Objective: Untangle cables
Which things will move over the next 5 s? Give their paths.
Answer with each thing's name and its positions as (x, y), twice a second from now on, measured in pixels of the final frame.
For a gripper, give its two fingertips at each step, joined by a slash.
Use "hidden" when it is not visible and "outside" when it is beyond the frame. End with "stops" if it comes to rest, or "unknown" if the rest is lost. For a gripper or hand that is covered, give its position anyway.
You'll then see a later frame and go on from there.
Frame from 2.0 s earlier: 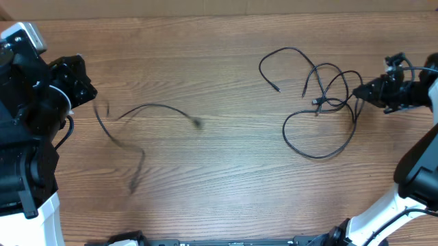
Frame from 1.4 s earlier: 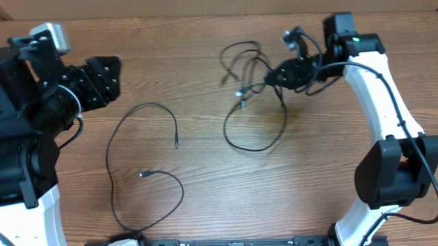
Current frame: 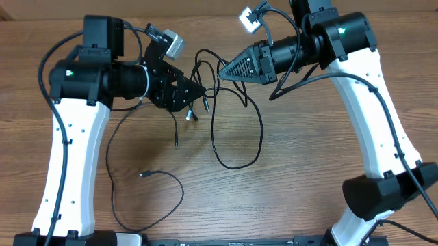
black cable with small plugs: (219, 81) (212, 97) (205, 113) (197, 122) (200, 126) (196, 124) (189, 124) (188, 126) (187, 125) (183, 126) (189, 118)
black cable with silver USB plug: (226, 116) (218, 125) (210, 135) (205, 128) (200, 120) (174, 112) (160, 109) (163, 109) (164, 117) stops
robot's left gripper: (184, 77)/(205, 90) (187, 77)/(205, 90) (187, 82)/(203, 92) (192, 90)/(192, 90) (187, 90)/(188, 91) (137, 74)/(137, 74) (130, 79)/(130, 79) (143, 79)/(143, 79) (143, 77)/(143, 77) (143, 88)/(143, 89) (141, 94)/(141, 94)
robot's right gripper: (221, 76)/(221, 76) (203, 84)/(203, 84) (194, 80)/(194, 80) (201, 79)/(202, 79) (226, 79)/(245, 71) (251, 79)/(272, 74) (220, 115)/(236, 106) (207, 113)/(229, 106) (203, 94)/(219, 100) (173, 132)/(193, 142) (186, 139)/(186, 139)

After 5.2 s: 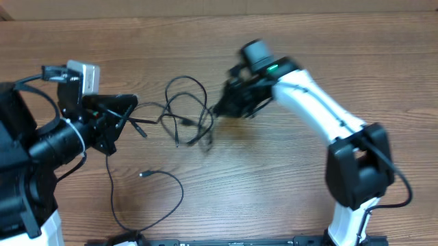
black cable with small plugs: (194, 113) (256, 92) (303, 92) (346, 98) (305, 84) (272, 89) (272, 89) (271, 89) (250, 94) (249, 89) (298, 80)
black cable with silver USB plug: (167, 119) (179, 105) (181, 107) (181, 113) (195, 116) (209, 122) (211, 125) (204, 130) (192, 142) stops
robot's left gripper: (135, 99)/(135, 99) (116, 98)/(116, 98) (80, 83)/(81, 82) (73, 90)/(106, 82) (114, 94)/(144, 95) (146, 102)/(171, 99) (117, 137)/(154, 130) (101, 133)/(138, 122) (184, 84)/(216, 85) (205, 81)/(235, 84) (223, 91)/(251, 96)
robot's right gripper: (219, 110)/(219, 111) (308, 76)/(308, 76) (416, 70)/(416, 70) (417, 66)/(417, 66) (347, 52)/(347, 52) (306, 56)/(306, 56) (306, 57)/(306, 57) (305, 57)/(305, 57) (263, 66)/(263, 66) (271, 52)/(271, 52) (284, 35)/(284, 35)

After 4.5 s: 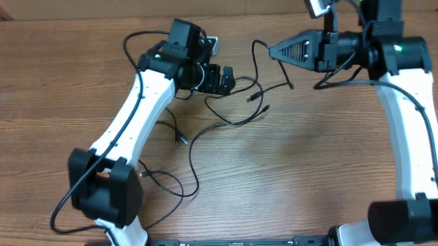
black cable with small plugs: (249, 89) (298, 80) (347, 72) (400, 86) (430, 113) stops
black cable with silver USB plug: (192, 142) (192, 143) (192, 144) (192, 144) (192, 144) (192, 144) (192, 144) (192, 144) (192, 144) (192, 144) (223, 124)
robot's left gripper: (205, 81)/(235, 84) (223, 91)/(251, 96) (212, 98)/(240, 103) (200, 103)/(226, 107) (203, 103)/(228, 107) (195, 92)/(224, 99) (166, 97)/(198, 106) (121, 125)/(158, 121) (117, 132)/(153, 126) stops
robot's right gripper: (271, 52)/(271, 52) (284, 35)/(284, 35) (399, 7)/(399, 7) outside outside (337, 32)/(349, 37) (268, 64)/(298, 72) (237, 102)/(264, 121) (237, 105)/(256, 127) (222, 109)/(239, 128) (222, 117)/(222, 117)

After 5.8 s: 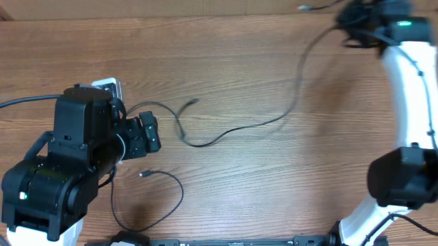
black cable with silver USB plug: (272, 92) (311, 109) (349, 126) (380, 140) (380, 140) (380, 140) (380, 140) (387, 131) (409, 125) (414, 138) (414, 142)
robot's left gripper: (115, 130)/(155, 122) (123, 126)/(161, 117) (132, 122)/(168, 113) (132, 122)/(168, 114) (130, 123)/(166, 116) (125, 124)/(163, 117) (124, 124)/(162, 117) (120, 123)/(160, 116) (126, 124)/(165, 118) (137, 121)/(174, 115) (140, 121)/(177, 115)
robot's right gripper: (347, 19)/(347, 19) outside outside (387, 35)/(404, 64) (339, 110)/(365, 121) (329, 137)/(352, 142) (351, 142)/(365, 140) (356, 142)/(356, 142) (424, 63)/(424, 63) outside outside

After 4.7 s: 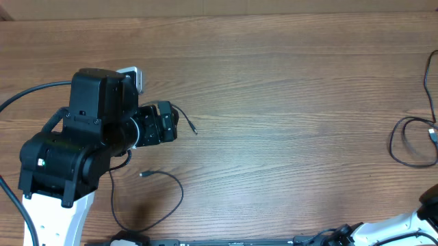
robot's left gripper: (140, 121)/(177, 115) (139, 118)/(177, 112) (93, 145)/(132, 132) (98, 225)/(127, 196) (108, 229)/(123, 191) (103, 218)/(116, 180) (103, 202)/(124, 167) (95, 212)/(112, 181) (94, 209)/(114, 181) (91, 206)/(116, 178) (109, 210)/(132, 183)
robot's right gripper: outside outside (334, 38)/(360, 43) (294, 43)/(323, 41) (300, 54)/(332, 48) (306, 63)/(341, 53) (305, 66)/(340, 58) stops

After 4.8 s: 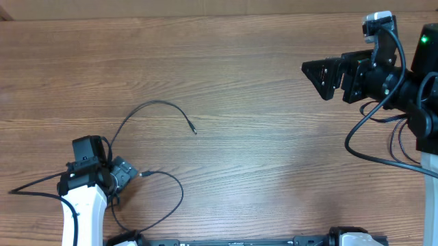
thin black cable: (146, 163) (149, 163) (149, 146) (162, 118) (192, 83) (192, 79) (235, 74) (231, 68) (233, 55) (336, 55) (399, 74)
robot's left gripper: (102, 202)/(125, 175) (120, 203)/(126, 197) (127, 161)/(127, 161) (148, 99)/(148, 99) (188, 47)/(188, 47) (205, 27)/(205, 27) (223, 29)/(223, 29) (223, 26)/(223, 26) (223, 34)/(237, 35) (224, 48)/(236, 50) (213, 54)/(228, 55)
robot's right gripper: (305, 67)/(339, 59) (307, 69)/(341, 59) (309, 71)/(345, 58) (263, 111)/(283, 82) (231, 102)/(245, 76) (218, 87)/(225, 52) (206, 74)/(209, 51) (210, 62)/(210, 62) (252, 29)/(252, 29) outside outside

